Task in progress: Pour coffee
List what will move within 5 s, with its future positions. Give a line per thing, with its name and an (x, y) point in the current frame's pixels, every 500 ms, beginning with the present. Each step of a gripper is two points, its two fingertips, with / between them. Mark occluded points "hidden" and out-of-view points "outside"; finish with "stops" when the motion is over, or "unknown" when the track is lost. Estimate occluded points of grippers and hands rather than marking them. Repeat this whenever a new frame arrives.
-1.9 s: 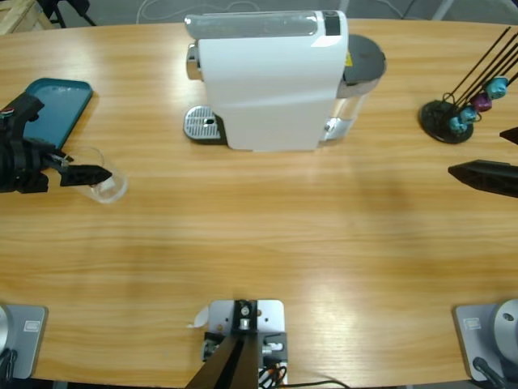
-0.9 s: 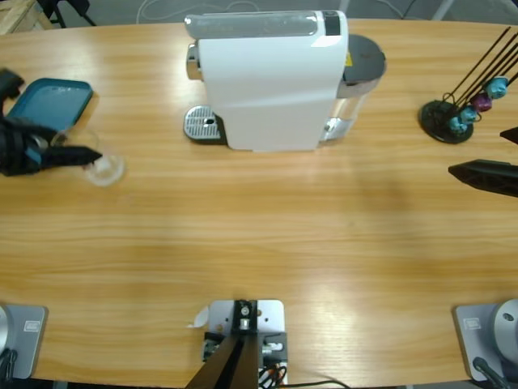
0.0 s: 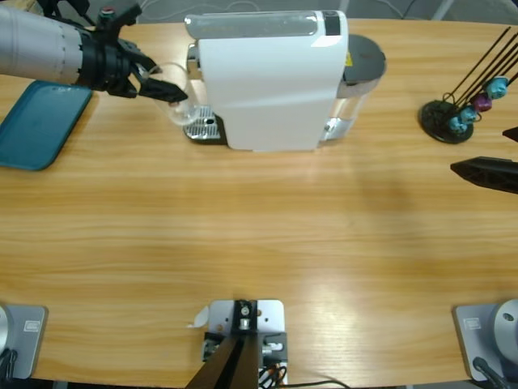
clear glass cup: (174, 94) (189, 103) (192, 106) stops
left gripper: (189, 97)/(170, 77) (203, 103)/(185, 82) (205, 109)/(179, 76) (169, 118)/(143, 84) (57, 139)/(31, 105) (29, 154)/(0, 118) (19, 147)/(0, 113) (27, 150)/(0, 114) (34, 153)/(1, 116) (37, 154)/(1, 117) (39, 156)/(2, 118)
right gripper: (450, 166)/(502, 133) (451, 165)/(503, 132) (451, 164)/(504, 132) (448, 162)/(500, 131) (438, 149)/(488, 121) (456, 19)/(498, 0) (370, 7)/(405, 0) outside outside (326, 6)/(360, 0) (323, 13)/(356, 0)

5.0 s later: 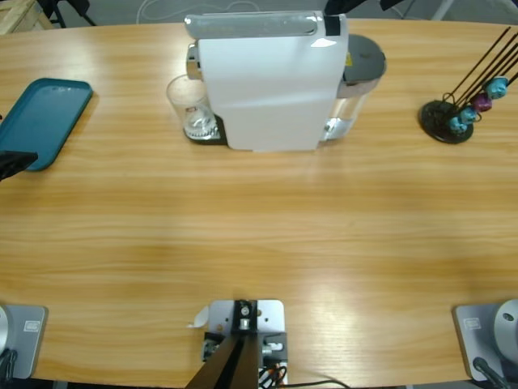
left gripper: (39, 156)/(2, 118) (40, 156)/(3, 118) (40, 157)/(4, 118) (42, 158)/(6, 119) (43, 157)/(7, 118) (40, 153)/(7, 112) (41, 146)/(8, 106) (47, 145)/(15, 107) (56, 148)/(26, 110) (60, 149)/(29, 111) (61, 149)/(30, 111)
right gripper: (323, 13)/(356, 0) (321, 12)/(354, 0) (333, 13)/(366, 0) (343, 25)/(376, 11) (380, 96)/(411, 64) (418, 166)/(455, 113) (429, 191)/(471, 131) (425, 190)/(467, 131) (424, 190)/(465, 131) stops

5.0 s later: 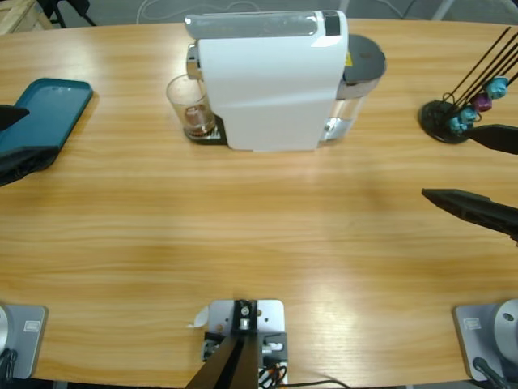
left gripper: (61, 149)/(30, 111) (63, 150)/(33, 112) (65, 151)/(36, 113) (68, 153)/(36, 111) (75, 154)/(39, 111) (84, 147)/(45, 112) (89, 128)/(45, 98) (135, 131)/(93, 102) (175, 134)/(139, 107) (187, 128)/(152, 101) (200, 126)/(169, 100)
right gripper: (421, 191)/(463, 133) (418, 192)/(460, 134) (417, 192)/(459, 135) (417, 192)/(459, 135) (417, 192)/(459, 135) (417, 192)/(459, 135) (416, 192)/(458, 135) (411, 195)/(451, 139) (403, 199)/(440, 144) (400, 202)/(436, 147) (394, 204)/(431, 150)

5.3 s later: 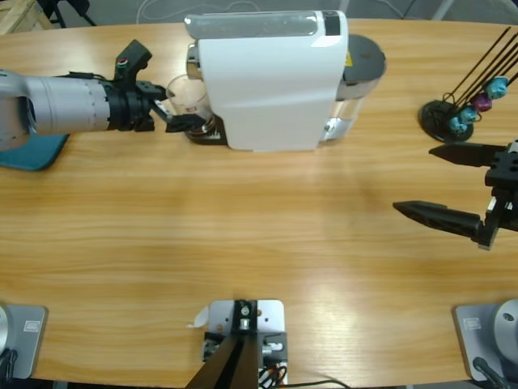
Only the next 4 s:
clear glass cup: (192, 106) (192, 106) (193, 106) (138, 92) (66, 89) (30, 100) (20, 108) stops
left gripper: (206, 122)/(176, 95) (211, 118)/(184, 94) (214, 115)/(190, 94) (162, 99)/(137, 84) (91, 90)/(63, 79) (53, 96)/(28, 88) (43, 106)/(14, 96) (61, 119)/(23, 96) (95, 140)/(56, 96)
right gripper: (393, 204)/(428, 152) (390, 206)/(425, 154) (388, 209)/(423, 157) (387, 211)/(422, 159) (387, 213)/(420, 161) (384, 213)/(417, 160) stops

